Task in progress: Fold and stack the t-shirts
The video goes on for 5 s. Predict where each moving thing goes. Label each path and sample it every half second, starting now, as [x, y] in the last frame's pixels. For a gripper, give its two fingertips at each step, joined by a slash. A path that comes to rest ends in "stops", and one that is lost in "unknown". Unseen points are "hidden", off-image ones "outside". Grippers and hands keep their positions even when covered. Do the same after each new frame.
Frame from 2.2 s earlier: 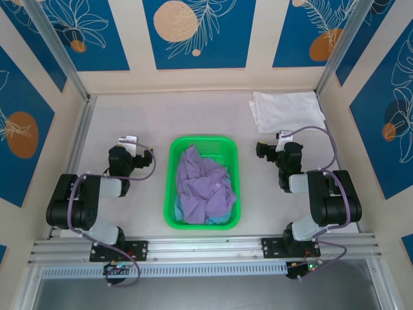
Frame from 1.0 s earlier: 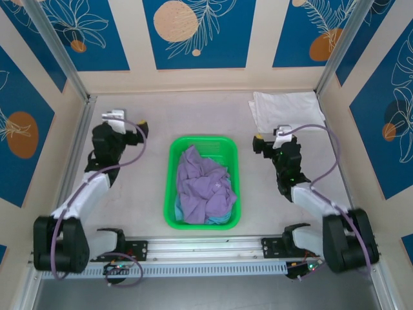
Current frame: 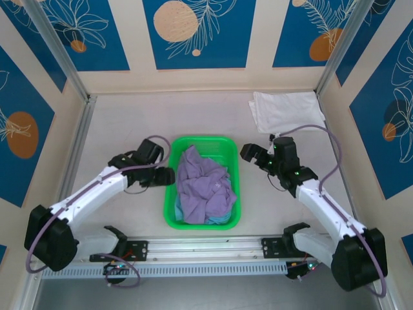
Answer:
green plastic basket: [203, 182] [194, 167] [179, 134] [156, 125] [147, 120] [138, 120] [128, 121] stops
purple t-shirt: [203, 187] [195, 172] [180, 139] [159, 128] [149, 123] [141, 123] [131, 124] [129, 124] [126, 123] [129, 125] [159, 140]
light blue t-shirt: [204, 197] [195, 181] [180, 146] [157, 135] [148, 130] [140, 130] [129, 130] stops
robot's left gripper: [156, 180]/[171, 179] [168, 167]/[171, 167] [147, 127]/[150, 127] [121, 119]/[130, 121] [103, 115]/[126, 107] [100, 154]/[119, 136] [119, 130]/[134, 114] [129, 127]/[137, 120] [135, 126]/[139, 124] [119, 93]/[119, 93] [149, 55]/[149, 55]
robot's right gripper: [244, 150]/[262, 158] [237, 151]/[257, 158] [234, 152]/[253, 157] [227, 158]/[245, 161] [177, 121]/[195, 124] [166, 122]/[171, 125] [147, 123]/[155, 127] [148, 116]/[160, 121] [177, 107]/[192, 111] [204, 128]/[220, 133] [216, 124]/[233, 128]

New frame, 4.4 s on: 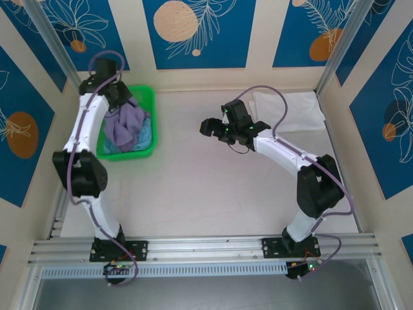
green plastic basket: [126, 122] [125, 122] [124, 122] [122, 121] [119, 122] [111, 119] [100, 113] stops
purple t-shirt: [125, 123] [155, 138] [186, 153] [210, 165] stops
light blue t-shirt: [128, 131] [128, 130] [127, 129] [126, 128] [123, 128] [115, 125] [103, 120] stops
robot's left gripper: [123, 101]/[123, 101] [141, 51]/[141, 51] [174, 115]/[195, 110] [155, 126]/[175, 125] [132, 121]/[152, 120] [137, 117]/[142, 118] [125, 109]/[129, 110] [123, 97]/[145, 98] [190, 172]/[210, 173] [207, 206]/[228, 206] [212, 203]/[224, 204]
robot's right gripper: [203, 129]/[218, 134] [215, 124]/[231, 129] [237, 140]/[253, 147] [238, 155]/[254, 162] [236, 155]/[252, 161] [237, 155]/[252, 161] [237, 154]/[252, 162] [239, 158]/[254, 166] [260, 157]/[272, 167] [261, 147]/[272, 157] [254, 138]/[263, 145]

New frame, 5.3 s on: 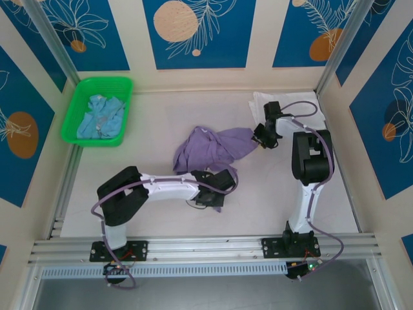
purple t-shirt: [210, 163] [213, 160] [216, 158] [209, 153] [205, 144] [223, 119] [230, 117] [231, 121] [232, 123] [233, 123] [227, 127]
robot's left gripper: [213, 201]/[213, 201] [193, 175]/[193, 175] [137, 128]/[137, 128] [128, 108]/[128, 108] [125, 81]/[125, 81] [178, 42]/[178, 42] [150, 96]/[170, 86] [187, 143]/[203, 132] [223, 155]/[230, 147] [228, 154]/[235, 147] [230, 150]/[234, 147]
robot's right gripper: [255, 141]/[259, 143] [254, 138]/[255, 138] [284, 114]/[284, 115] [299, 117]/[299, 117] [303, 110]/[304, 110] [298, 110]/[299, 111] [289, 127]/[289, 127] [280, 126]/[280, 127] [286, 112]/[286, 113] [288, 112]/[288, 112] [292, 111]/[292, 112]

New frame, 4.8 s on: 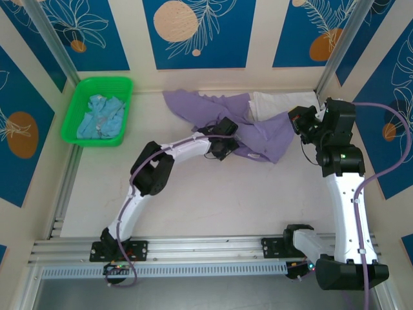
purple t-shirt: [234, 123] [216, 132] [199, 141] [185, 148] [184, 148] [184, 149] [187, 154] [192, 161] [202, 155] [205, 146] [205, 137]
robot's left gripper: [226, 155]/[234, 149] [226, 142]/[226, 142] [134, 104]/[134, 104] [124, 138]/[141, 128] [168, 182]/[187, 177] [165, 200]/[183, 191] [154, 194]/[162, 190] [147, 193]/[164, 185] [176, 156]/[176, 156] [160, 105]/[170, 102] [142, 154]/[159, 144]
robot's right gripper: [291, 111]/[292, 112] [295, 112]/[295, 113] [253, 155]/[253, 155] [197, 191]/[209, 197] [232, 128]/[245, 136] [234, 123]/[244, 127] [234, 134]/[234, 134] [247, 168]/[247, 168] [258, 181]/[258, 181] [244, 170]/[254, 176] [266, 176]/[272, 182]

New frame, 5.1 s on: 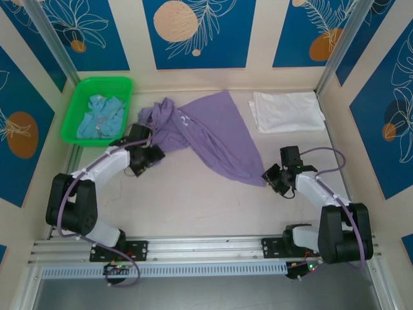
robot's left gripper: [144, 168]/[159, 157] [142, 178]/[153, 166] [143, 173]/[150, 163] [154, 160]/[154, 160] [138, 174]/[145, 171] [142, 151]/[157, 143] [161, 143]/[167, 141] [158, 150]/[171, 147] [156, 143]/[171, 141] [169, 141]/[176, 141] [171, 147]/[171, 147]
robot's right gripper: [265, 178]/[270, 183] [262, 182]/[266, 185] [264, 183]/[264, 183] [263, 181]/[263, 181] [264, 172]/[265, 172] [264, 172]/[264, 173] stops

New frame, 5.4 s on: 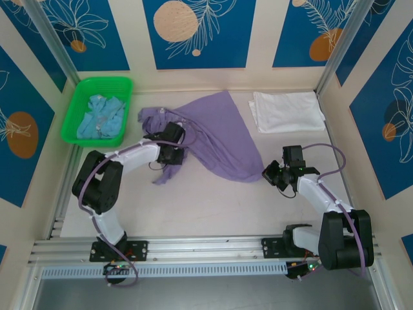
purple t-shirt: [206, 138] [205, 142] [205, 143] [204, 144] [202, 145] [198, 145] [198, 145] [198, 145] [197, 146] [195, 143] [194, 141]
robot's left gripper: [174, 159]/[176, 159] [180, 179]/[192, 182] [153, 177]/[170, 173] [152, 187]/[162, 183] [152, 165]/[152, 165] [129, 165]/[143, 156] [118, 192]/[130, 183] [124, 190]/[130, 185] [128, 185]/[128, 185] [134, 158]/[134, 158] [129, 182]/[129, 182]
robot's right gripper: [265, 175]/[265, 175] [268, 174]/[268, 174] [270, 174]/[270, 174] [271, 173]/[272, 174] [273, 173]/[273, 174] [269, 174]/[269, 175] [269, 175]/[269, 175] [268, 175]/[269, 176] [269, 174]/[269, 174] [270, 167]/[270, 168] [265, 182]/[266, 183]

